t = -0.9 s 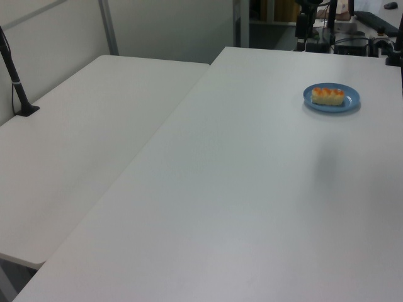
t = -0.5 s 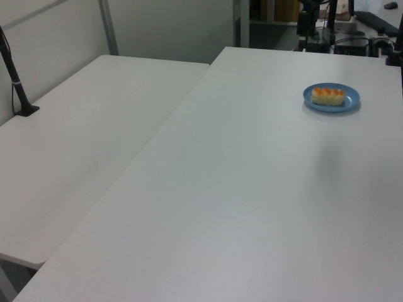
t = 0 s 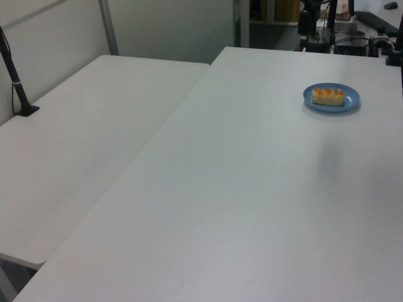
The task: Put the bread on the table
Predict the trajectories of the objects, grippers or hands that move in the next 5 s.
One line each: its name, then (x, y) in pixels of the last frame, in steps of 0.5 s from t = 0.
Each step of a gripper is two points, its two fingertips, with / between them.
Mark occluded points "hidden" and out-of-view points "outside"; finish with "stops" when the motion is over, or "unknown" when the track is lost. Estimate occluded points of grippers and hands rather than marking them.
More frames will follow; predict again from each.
yellow bread with orange top: (328, 96) (328, 96) (328, 96) (328, 96) (329, 95) (330, 92) (320, 93) (303, 119) (302, 129) (302, 134) (302, 134)
gripper: (312, 35)/(304, 47) (335, 29)/(329, 40) (333, 68)/(329, 79) (328, 84)/(325, 95) (332, 92)/(331, 101) (333, 91)/(332, 97) (324, 91)/(323, 98) (307, 117)/(305, 125) (299, 112)/(294, 129) (287, 71)/(282, 88) (295, 44)/(287, 59)

